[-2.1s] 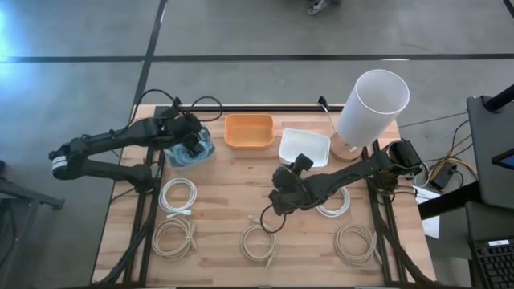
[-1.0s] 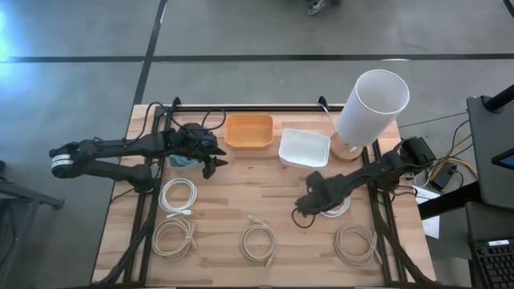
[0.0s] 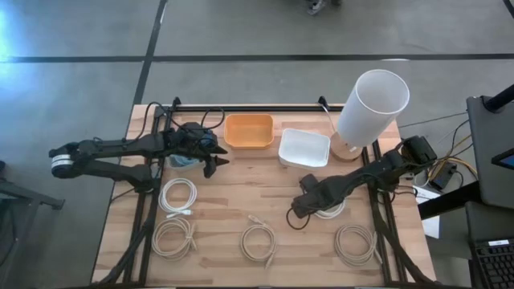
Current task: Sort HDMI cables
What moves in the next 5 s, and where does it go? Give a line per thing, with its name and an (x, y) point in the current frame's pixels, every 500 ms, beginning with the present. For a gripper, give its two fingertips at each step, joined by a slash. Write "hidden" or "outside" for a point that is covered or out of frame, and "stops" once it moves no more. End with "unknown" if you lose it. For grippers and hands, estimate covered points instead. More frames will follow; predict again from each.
coiled white cable: (328, 201) (329, 200) (323, 191) (304, 185) (288, 156) (274, 126) (254, 124) (250, 127) (254, 126) (249, 129) (248, 130)
robot's left gripper: (227, 152)/(228, 160) (227, 152)/(228, 160) (227, 151)/(228, 160) (227, 151)/(228, 160) (227, 151)/(228, 160) (225, 146)/(228, 154) (223, 141)/(225, 150) stops
robot's right gripper: (306, 200)/(311, 197) (309, 201)/(315, 199) (310, 200)/(313, 198) (293, 202)/(294, 201) (277, 171)/(278, 169) (259, 139)/(260, 138) (240, 137)/(241, 136) (237, 136)/(238, 135) (240, 130)/(244, 128) (233, 134)/(238, 130) (238, 134)/(243, 128)

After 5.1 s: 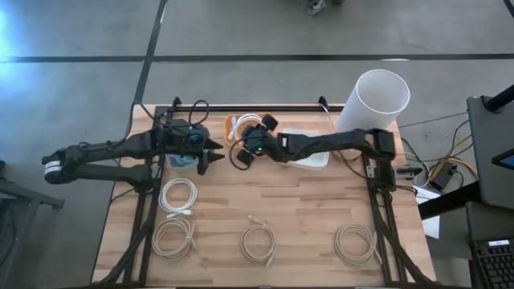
coiled white cable: (177, 197) (177, 197) (177, 197) (177, 197) (177, 197) (177, 197) (178, 197) (197, 187) (222, 162) (243, 130) (248, 124)
robot's left gripper: (222, 146)/(224, 155) (217, 170)/(217, 180) (191, 179)/(195, 187) (186, 189)/(192, 195) (189, 193)/(196, 198) (187, 193)/(195, 198) (190, 197)/(192, 198) (209, 200)/(210, 200) (233, 176)/(234, 176) (257, 137)/(257, 138) (259, 130)/(260, 131)
robot's right gripper: (243, 135)/(247, 129) (268, 155)/(272, 150) (270, 161)/(273, 157) (270, 161)/(273, 157) (270, 161)/(273, 157) (270, 161)/(273, 157) (271, 161)/(273, 157) (272, 161)/(274, 158) stops

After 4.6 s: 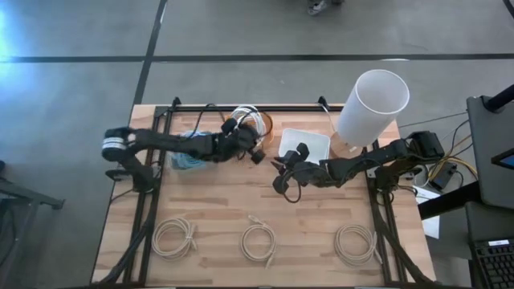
small coiled beige cable: (259, 242) (259, 242) (259, 242) (259, 242) (259, 242) (259, 242) (260, 242) (262, 242) (264, 242) (276, 205) (291, 154)
robot's left gripper: (256, 133)/(257, 134) (259, 130)/(260, 131) (258, 131)/(261, 133) (253, 135)/(257, 140) (240, 147)/(243, 153) (225, 151)/(229, 157) (227, 154)/(231, 160) (228, 159)/(231, 165) stops
robot's right gripper: (271, 162)/(274, 159) (273, 164)/(275, 161) (274, 164)/(276, 161) (272, 172)/(274, 168) (269, 185)/(271, 179) (265, 211)/(266, 205) (263, 225)/(264, 219) (262, 232)/(262, 226) (264, 226)/(264, 225) (280, 191)/(280, 190) (300, 142)/(301, 141)

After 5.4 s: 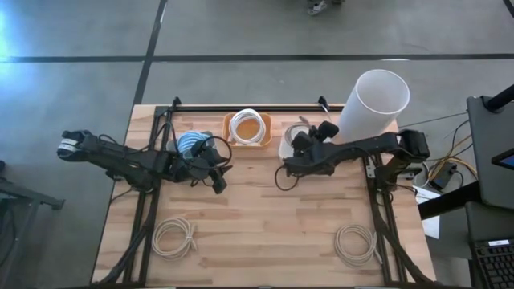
small coiled beige cable: (300, 137) (303, 146) stops
coiled beige cable: (357, 245) (357, 245) (357, 245) (357, 245) (357, 245) (357, 245) (357, 245) (357, 245) (354, 240) (342, 227) (305, 189)
robot's right gripper: (311, 128)/(312, 127) (312, 140)/(313, 138) (308, 139)/(309, 138) (303, 144)/(308, 139) (297, 172)/(301, 165) (324, 211)/(329, 205) (335, 226)/(342, 222) (335, 250)/(342, 248) (334, 246)/(339, 243) (324, 236)/(325, 235) (287, 209)/(288, 208)

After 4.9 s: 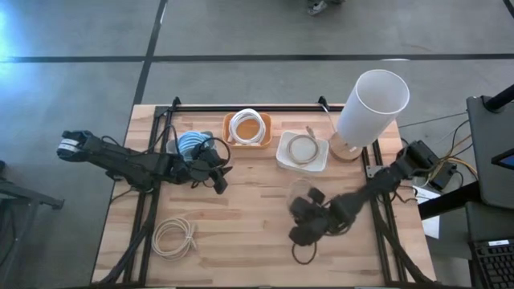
coiled beige cable: (307, 198) (297, 151) (306, 143) (307, 146) stops
robot's left gripper: (228, 160)/(232, 166) (228, 160)/(232, 166) (228, 160)/(232, 166) (228, 160)/(232, 166) (228, 160)/(232, 166) (226, 178)/(228, 184) (192, 215)/(192, 220) (175, 215)/(175, 220) (177, 218)/(176, 228) (183, 223)/(182, 232) (181, 227)/(181, 228)
robot's right gripper: (293, 216)/(293, 215) (281, 169)/(281, 167) (293, 156)/(294, 155) (295, 161)/(298, 158) (286, 161)/(290, 155) (280, 169)/(283, 163) (276, 175)/(280, 169) (277, 174)/(280, 169) (277, 174)/(280, 169) (277, 174)/(279, 170) (281, 174)/(283, 171)

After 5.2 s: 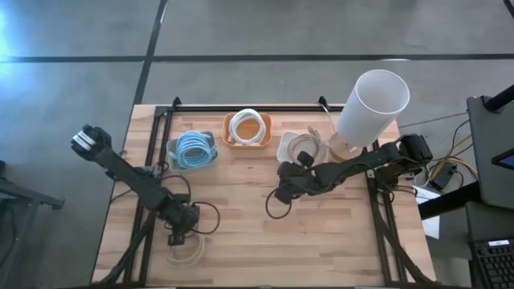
coiled beige cable: (186, 245) (227, 219) (244, 189) (247, 181) (247, 178) (249, 176) (250, 173) (251, 172) (275, 160) (295, 154) (296, 154)
robot's left gripper: (186, 229)/(186, 229) (222, 202)/(222, 202) (232, 169)/(232, 169) (233, 166)/(233, 166) (234, 164)/(234, 165) (235, 164)/(235, 165) (236, 165)/(237, 165) (238, 167)/(240, 170) (238, 168)/(242, 174) stops
robot's right gripper: (281, 174)/(283, 171) (278, 180)/(281, 176) (263, 198)/(264, 193) (261, 196)/(262, 191) (259, 188)/(261, 183) (258, 185)/(260, 179) (259, 180)/(260, 178) (262, 181)/(263, 180) (283, 173)/(284, 171) (302, 163)/(303, 162) (304, 162)/(304, 161)

